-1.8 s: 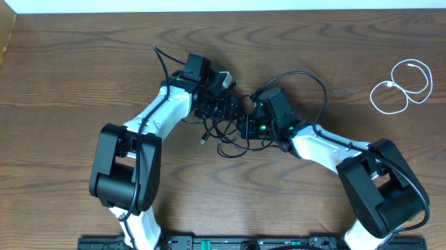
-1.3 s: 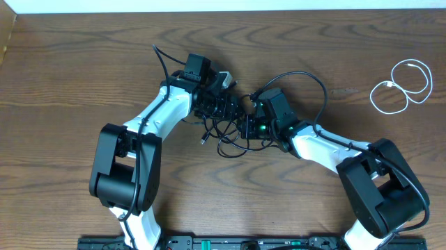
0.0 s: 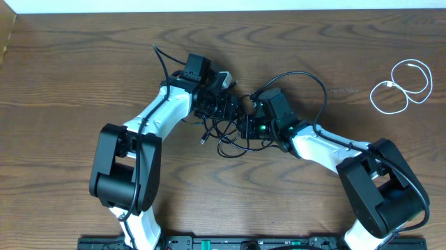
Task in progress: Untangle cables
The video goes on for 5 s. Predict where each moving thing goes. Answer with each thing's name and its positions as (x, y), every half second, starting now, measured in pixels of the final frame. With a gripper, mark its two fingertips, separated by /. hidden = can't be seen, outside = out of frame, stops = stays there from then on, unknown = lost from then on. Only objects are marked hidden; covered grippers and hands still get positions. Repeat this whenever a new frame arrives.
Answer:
long black USB cable: (238, 126) (238, 126) (238, 126) (238, 126) (238, 126) (238, 126) (239, 126) (238, 125) (237, 124) (234, 124) (245, 110)
robot's left gripper: (223, 112)/(243, 113) (220, 114)/(244, 116) (184, 102)/(208, 94) (181, 112)/(191, 108) (200, 122)/(214, 118) (212, 135)/(226, 132) (221, 137)/(235, 134) (222, 139)/(237, 137) (222, 136)/(223, 136) (220, 136)/(221, 136) (198, 120)/(199, 120)
robot's right gripper: (237, 126)/(237, 126) (237, 126)/(237, 126) (237, 126)/(237, 126) (238, 124)/(239, 124) (237, 123)/(241, 124) (234, 127)/(238, 127) (235, 126)/(239, 126) (235, 126)/(239, 126) (234, 124)/(239, 124) (228, 124)/(228, 124) (237, 106)/(237, 106)

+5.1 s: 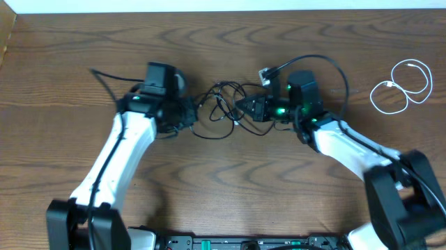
long black USB cable: (244, 108) (255, 98) (264, 102) (262, 99) (310, 90) (329, 91) (331, 97) (318, 101) (325, 85) (341, 62) (387, 67)
looped black USB cable: (214, 110) (199, 111) (181, 122) (162, 124) (159, 125) (161, 127) (163, 129) (166, 128) (170, 126) (176, 124) (181, 122)
robot's left gripper: (191, 116)/(192, 116) (160, 122)/(162, 121) (132, 133)/(133, 132) (123, 136)/(124, 135) (121, 138)/(121, 137) (120, 138)/(121, 137) (120, 138)/(121, 137) (127, 135)/(128, 134) (132, 131)/(133, 130) (142, 129)/(143, 128) (153, 129)/(153, 128)
robot's right gripper: (238, 102)/(238, 102) (272, 71)/(272, 71) (310, 61)/(310, 61) (344, 57)/(344, 57) (426, 53)/(426, 53) outside outside (431, 79)/(431, 79) (409, 81)/(409, 81) outside outside

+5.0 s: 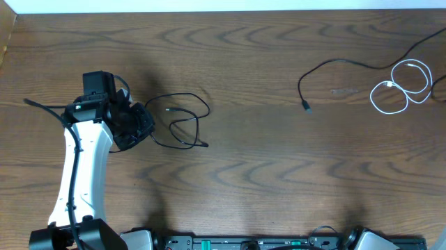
long black USB cable: (387, 67) (359, 76) (328, 84) (292, 95) (272, 99) (276, 91) (328, 87) (365, 87) (361, 97) (357, 100) (357, 100)
looped black USB cable: (181, 122) (186, 120) (192, 115) (195, 111) (193, 112) (192, 112) (188, 114) (185, 115) (185, 115) (203, 112) (209, 107)
robot's left gripper: (153, 129)/(153, 128) (162, 126)/(163, 126) (181, 112)/(182, 111) (177, 108)/(178, 108) (175, 116)/(176, 116) (173, 120)/(174, 120) (173, 121)/(174, 120) (173, 121)/(174, 120) (173, 121)/(174, 120) (204, 99)/(205, 99) (215, 88)/(215, 88)
robot's right gripper: outside (430, 54)/(430, 54) (394, 73)/(394, 73) (327, 83)/(327, 83) (320, 90)/(320, 90) (315, 73)/(315, 73) (438, 19)/(438, 19) (439, 73)/(439, 73) (407, 71)/(431, 96) (320, 78)/(339, 84) (248, 103)/(261, 103)

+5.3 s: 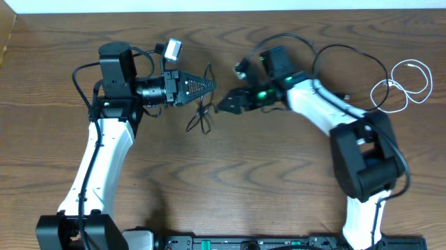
looped black USB cable: (202, 104) (211, 115) (220, 109) (220, 112) (203, 115) (206, 123) (208, 127) (210, 128) (211, 129) (217, 126) (227, 121)
robot's left gripper: (214, 84)/(215, 84) (214, 83)/(214, 83) (214, 83)/(214, 83) (214, 84)/(214, 84) (214, 94)/(214, 94) (227, 113)/(228, 113) (234, 120)/(234, 120) (233, 120)/(234, 120) (236, 124)/(237, 124) (235, 126)/(235, 126) (221, 130)/(234, 134)
robot's right gripper: (219, 106)/(233, 103) (184, 107)/(203, 98) (231, 92)/(259, 87) (238, 92)/(266, 85) (256, 81)/(266, 86) (231, 91)/(248, 103) (227, 89)/(245, 105) (236, 82)/(253, 99) (219, 92)/(238, 106) (225, 106)/(225, 106) (237, 88)/(237, 88)

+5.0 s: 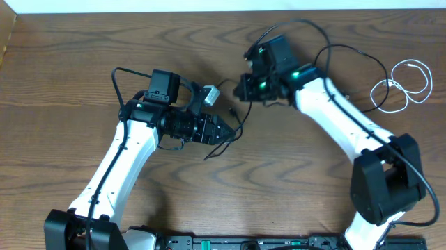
looped black USB cable: (227, 121) (275, 43) (330, 72) (357, 78) (361, 98) stops
robot's left gripper: (221, 130)/(234, 134) (217, 130)/(232, 134) (216, 130)/(232, 134) (215, 130)/(231, 133) (212, 127)/(233, 132) (199, 124)/(226, 130) (197, 123)/(225, 130) (197, 123)/(225, 130) (193, 124)/(221, 130) (173, 93)/(205, 100) (154, 70)/(194, 81)
robot's right gripper: (237, 88)/(237, 88) (291, 18)/(291, 18) (360, 45)/(360, 45) (400, 64)/(415, 81) (361, 66)/(389, 85) (318, 65)/(349, 75) stops

